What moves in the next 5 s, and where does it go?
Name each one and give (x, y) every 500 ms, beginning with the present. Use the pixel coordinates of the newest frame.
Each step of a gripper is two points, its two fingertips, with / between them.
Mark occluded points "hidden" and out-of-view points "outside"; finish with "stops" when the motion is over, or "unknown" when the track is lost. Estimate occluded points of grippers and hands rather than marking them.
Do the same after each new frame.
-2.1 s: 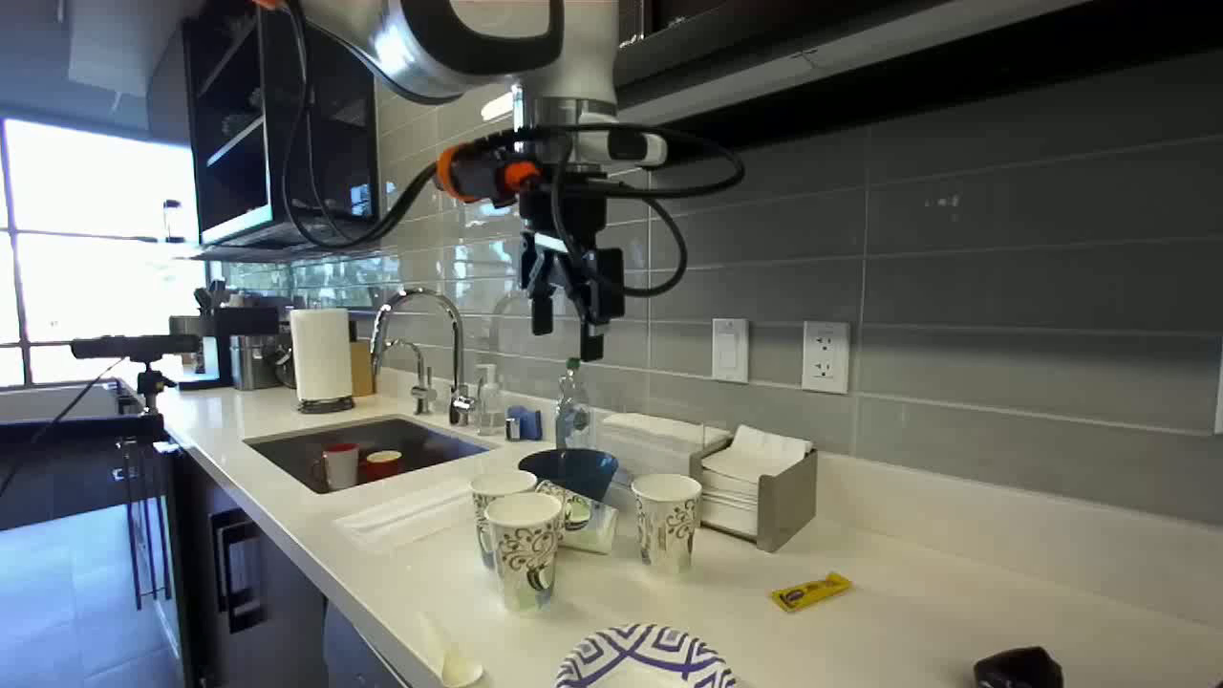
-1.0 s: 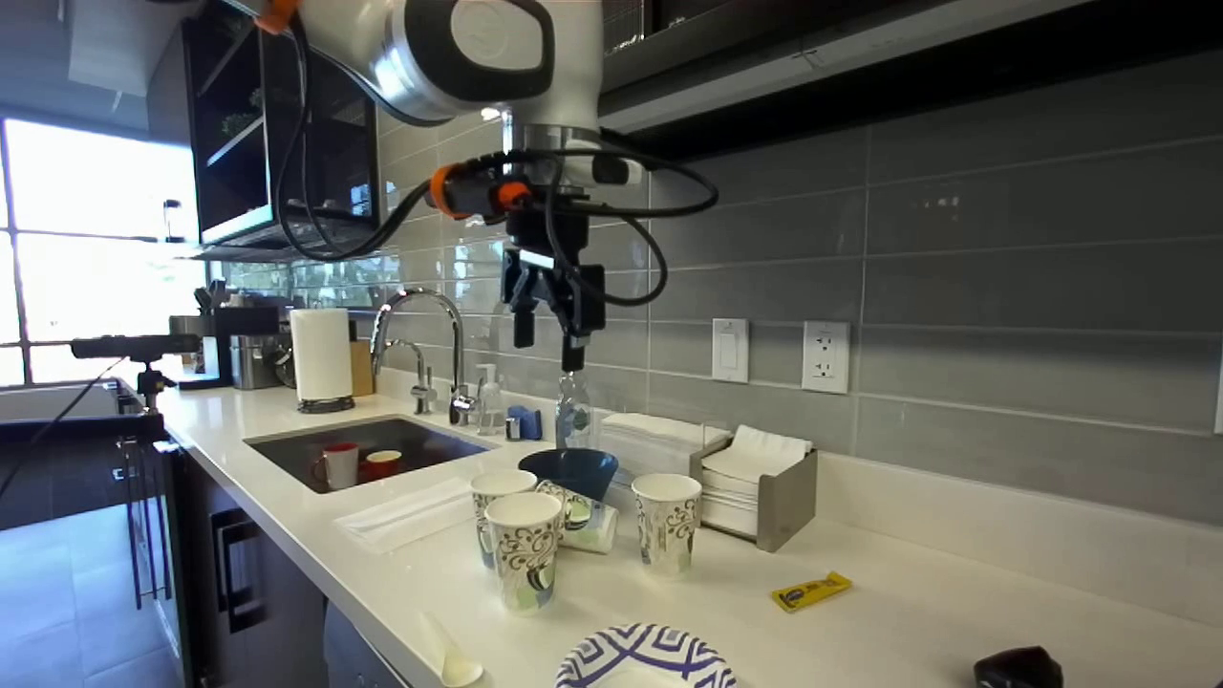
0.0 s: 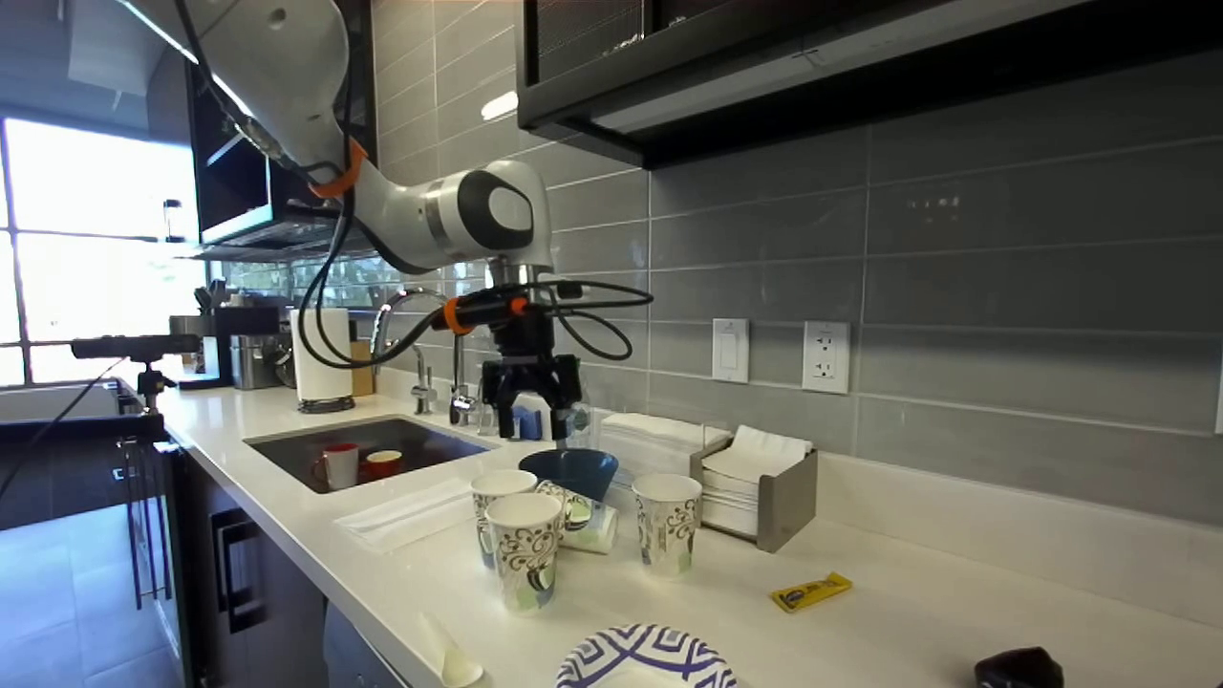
gripper: (558, 438)/(510, 437) (559, 435)/(511, 434) (564, 440)/(519, 444) (578, 458)/(532, 466) (587, 467)/(542, 477) (595, 454)/(548, 466) (589, 461)/(538, 472) (580, 468)/(528, 477) (581, 477)/(530, 485) (572, 488)/(542, 493) (564, 480)/(561, 481)

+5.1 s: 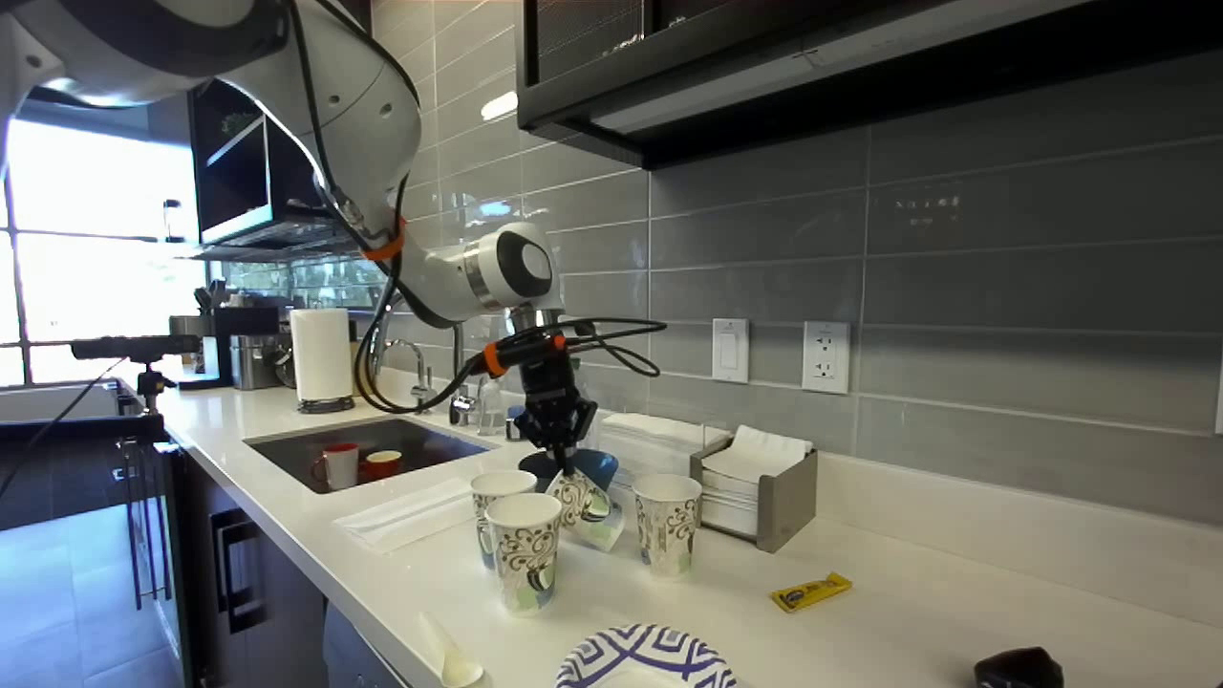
gripper: (569, 473)/(566, 474) (581, 459)/(580, 459) (579, 458)/(578, 457) (578, 469)/(577, 468) (584, 468)/(584, 467) (587, 469)/(587, 468) (592, 479)/(592, 478) (596, 483)/(595, 481) (601, 482)/(601, 480) stops

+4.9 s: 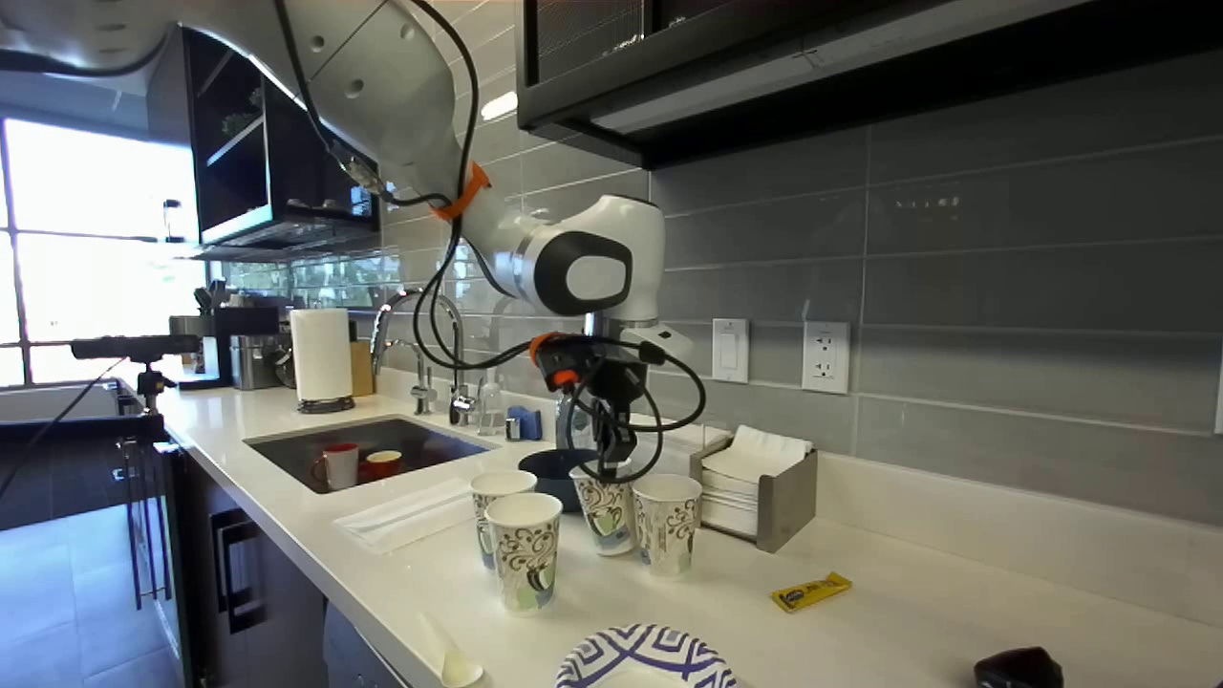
gripper: (606, 482)/(606, 481) (605, 481)/(605, 479) (606, 485)/(602, 479) (611, 491)/(598, 468) (606, 485)/(602, 479) (604, 483)/(604, 481) (605, 482)/(604, 481) (608, 481)/(607, 480) (612, 486)/(607, 478) (620, 491)/(604, 466) (616, 477)/(594, 447)

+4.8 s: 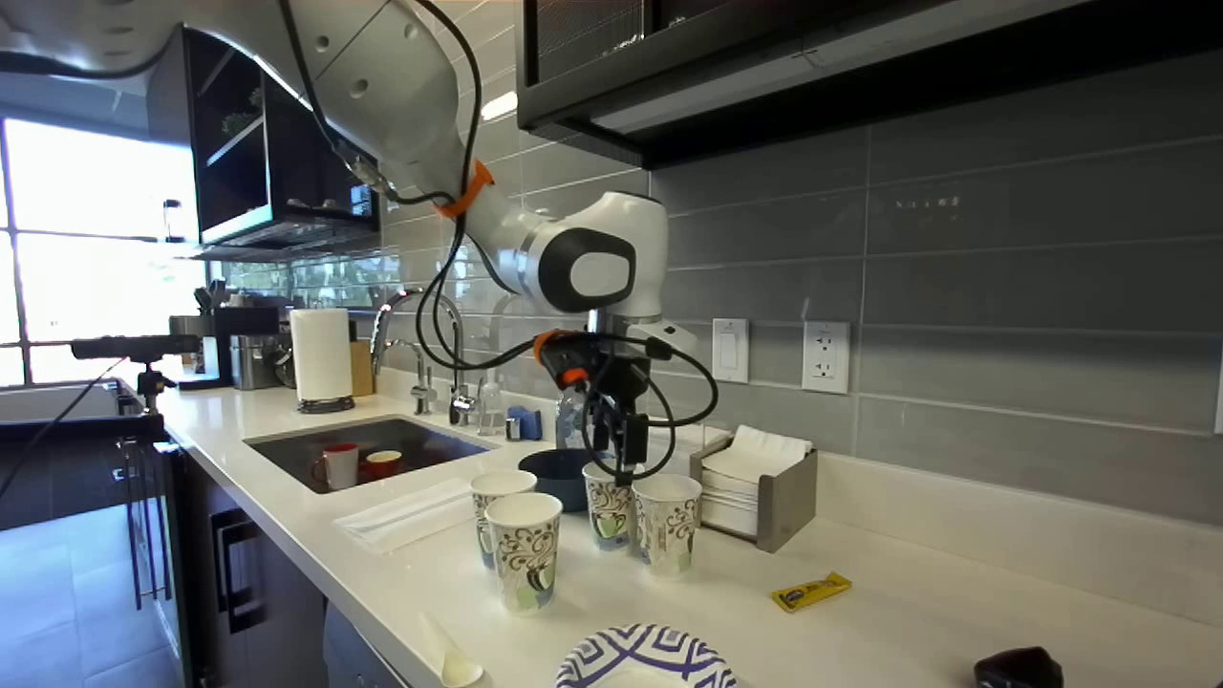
patterned paper cup: (524, 550) (524, 550) (524, 550) (524, 550) (524, 550) (524, 550) (525, 550) (530, 550) (534, 549) (538, 540) (539, 522)
gripper: (621, 485)/(600, 453) (601, 461)/(574, 438) (554, 451)/(524, 438) (537, 478)/(508, 463) (538, 502)/(511, 482) (543, 522)/(519, 497) (549, 536)/(528, 507) (544, 543)/(533, 522) (544, 539)/(542, 536) (551, 520)/(551, 519) (549, 501)/(548, 500)

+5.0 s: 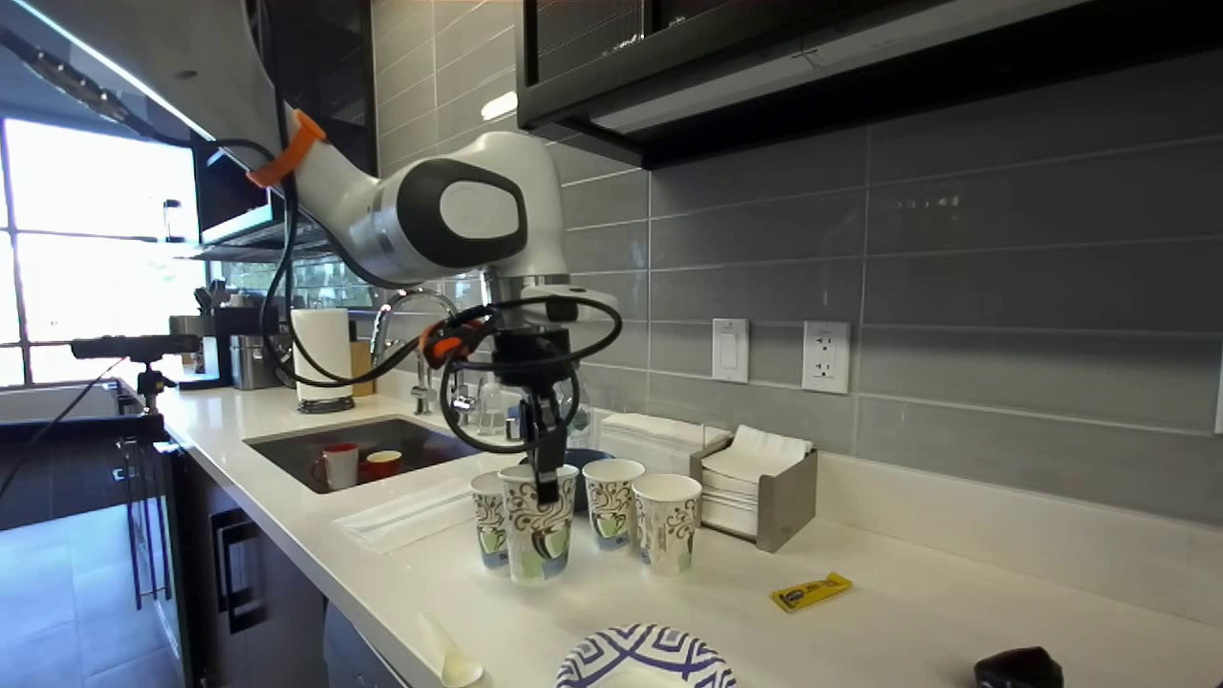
patterned paper cup: (539, 522) (559, 483) (581, 441) (593, 437) (605, 432) (615, 431) (623, 433) (627, 434) stops
gripper: (549, 501)/(548, 500) (570, 461)/(570, 460) (592, 416)/(591, 416) (610, 405)/(609, 404) (623, 407)/(622, 407) (633, 409)/(632, 408) (641, 413)/(640, 413) (647, 415)/(646, 414) (649, 417)/(648, 416) (657, 422)/(640, 413) (670, 411)/(634, 393)

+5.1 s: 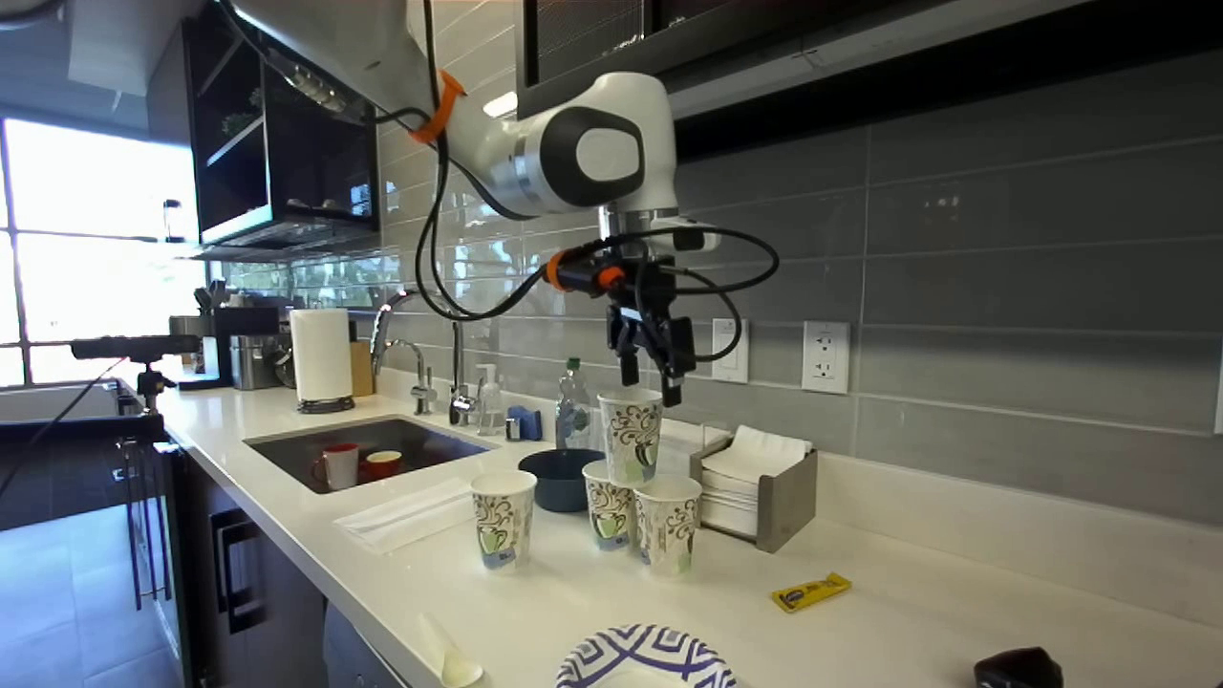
patterned paper cup: (503, 520) (503, 520) (503, 520) (503, 520) (503, 520) (503, 520) (503, 520) (499, 521) (500, 515) (503, 478) (498, 414)
gripper: (671, 405)/(633, 387) (631, 392)/(592, 373) (560, 422)/(517, 403) (528, 467)/(483, 446) (521, 501)/(477, 477) (527, 519)/(487, 491) (531, 519)/(496, 492) (521, 522)/(506, 509) (518, 509)/(517, 508) (518, 461)/(516, 460) (517, 365)/(516, 365)

